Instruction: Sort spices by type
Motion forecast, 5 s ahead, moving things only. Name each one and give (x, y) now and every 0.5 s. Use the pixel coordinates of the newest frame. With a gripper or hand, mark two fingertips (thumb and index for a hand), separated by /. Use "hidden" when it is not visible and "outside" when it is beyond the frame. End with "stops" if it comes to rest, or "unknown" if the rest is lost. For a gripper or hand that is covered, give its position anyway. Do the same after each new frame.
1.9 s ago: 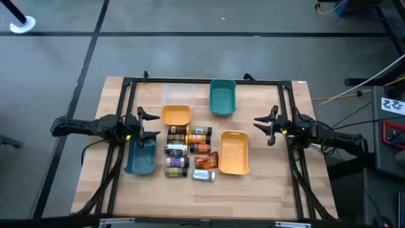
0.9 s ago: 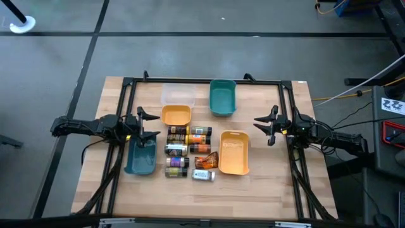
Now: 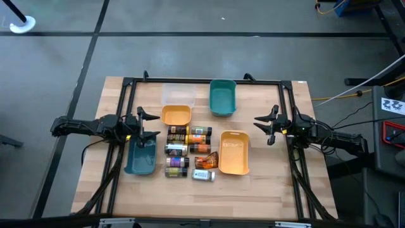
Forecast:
teal green bin: (223, 98) (223, 98) (223, 98) (223, 98) (223, 98) (223, 98) (223, 97) (223, 97) (223, 97) (227, 100) (230, 102)
robot's right gripper: (253, 123)/(254, 119) (254, 122)/(255, 118) (257, 119)/(258, 113) (255, 121)/(256, 111) (237, 119)/(239, 109) (216, 124)/(217, 114) (210, 131)/(211, 121) (210, 134)/(210, 124) (209, 135)/(210, 126) stops

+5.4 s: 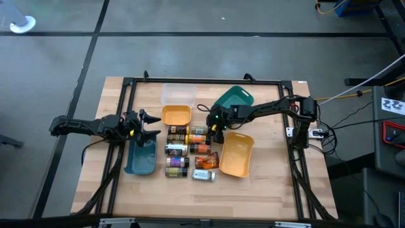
pale green herb jar with black lid: (201, 130) (199, 121) (194, 115) (189, 109) (186, 106) (186, 106) (187, 106) (188, 106) (192, 98) (195, 91) (193, 95)
robot's left gripper: (161, 120)/(161, 131) (161, 121)/(161, 131) (154, 104)/(157, 112) (164, 106)/(168, 114) (176, 104)/(183, 112) (174, 102)/(181, 109) (173, 104)/(181, 110) (172, 105)/(180, 111) (172, 105)/(180, 111) (172, 104)/(180, 110) (172, 93)/(181, 96)
robot's right gripper: (209, 134)/(209, 127) (207, 124)/(207, 116) (200, 108)/(200, 99) (197, 107)/(197, 98) (196, 110)/(196, 101) (196, 110)/(196, 101) (195, 111)/(195, 102) (195, 111)/(195, 102) (198, 104)/(198, 95) (203, 95)/(204, 87) (200, 97)/(200, 89)

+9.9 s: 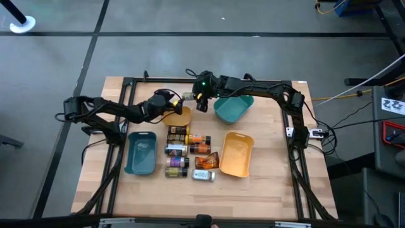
pale green herb jar with black lid: (190, 96) (184, 97) (179, 99) (176, 96) (177, 99) stops
orange spice jar with black lid: (199, 140) (199, 140) (199, 140) (199, 140) (199, 140) (199, 140) (198, 142) (197, 139) (191, 123) (185, 107) (180, 94)
robot's left gripper: (175, 95)/(184, 99) (173, 94)/(182, 98) (174, 92)/(182, 96) (182, 99)/(188, 107) (185, 119)/(188, 130) (185, 126)/(186, 139) (184, 127)/(185, 139) (184, 127)/(185, 139) (184, 127)/(185, 139) (179, 120)/(180, 132) (178, 119)/(180, 132)
robot's right gripper: (195, 99)/(197, 91) (194, 100)/(197, 90) (196, 93)/(200, 83) (206, 92)/(210, 82) (206, 128)/(206, 118) (204, 142)/(204, 133) (202, 146)/(202, 137) (202, 145)/(202, 138) (199, 134)/(199, 127) (186, 103)/(187, 96) (182, 98)/(183, 91)

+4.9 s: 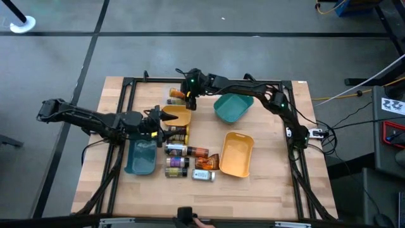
olive spice jar with black label and yellow lid: (178, 139) (178, 139) (178, 139) (178, 139) (178, 139) (178, 139) (178, 141) (177, 148) stops
spice jar with silver lid and grey label: (176, 149) (176, 149) (176, 149) (176, 149) (176, 149) (176, 150) (176, 151) (176, 160) (175, 163) stops
purple-label spice jar: (178, 162) (178, 162) (178, 162) (178, 162) (178, 162) (178, 162) (178, 162) (177, 172) (177, 175) stops
green-label spice jar with black lid: (176, 172) (176, 172) (176, 172) (176, 172) (176, 172) (176, 172) (176, 172) (176, 183) (175, 189) stops
small orange bin: (177, 115) (177, 115) (177, 115) (177, 115) (177, 115) (177, 115) (177, 115) (175, 115) (178, 115) (185, 118) (186, 118)
human hand: (192, 225)/(194, 218) (191, 221)/(195, 213) (190, 216)/(196, 208) outside outside outside outside outside outside outside outside
robot's left gripper: (178, 119)/(180, 131) (178, 119)/(180, 131) (178, 119)/(180, 131) (179, 120)/(181, 132) (183, 122)/(185, 135) (177, 120)/(180, 132) (177, 123)/(179, 135) (176, 125)/(178, 135) (178, 125)/(179, 131) (181, 122)/(181, 126) (177, 131)/(178, 137)
robot's right gripper: (182, 99)/(183, 92) (181, 95)/(182, 87) (183, 95)/(185, 85) (193, 94)/(194, 83) (205, 107)/(204, 94) (222, 133)/(220, 120) (228, 140)/(228, 128) (227, 145)/(228, 134) (214, 154)/(214, 143) stops

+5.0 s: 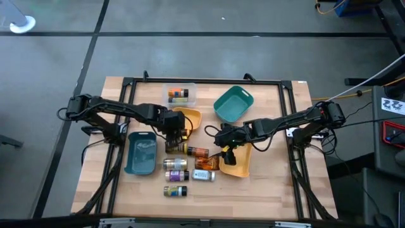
dark red spice jar with yellow lid: (179, 135) (179, 136) (182, 136) (182, 136) (183, 135) (180, 134) (179, 133) (185, 130) (187, 121) stops
robot's left gripper: (177, 131)/(178, 137) (175, 130)/(175, 139) (175, 131)/(176, 139) (176, 131)/(177, 139) (176, 132)/(177, 140) (175, 132)/(177, 141) (175, 133)/(176, 139) (181, 128)/(182, 135) (184, 115)/(185, 123) stops
robot's right gripper: (215, 155)/(215, 144) (216, 156)/(215, 145) (216, 156)/(215, 145) (216, 156)/(215, 145) (215, 156)/(215, 145) (216, 156)/(215, 145) (220, 153)/(219, 142) (229, 145)/(230, 133) (224, 150)/(223, 138) (220, 151)/(219, 140) (219, 151)/(219, 140)

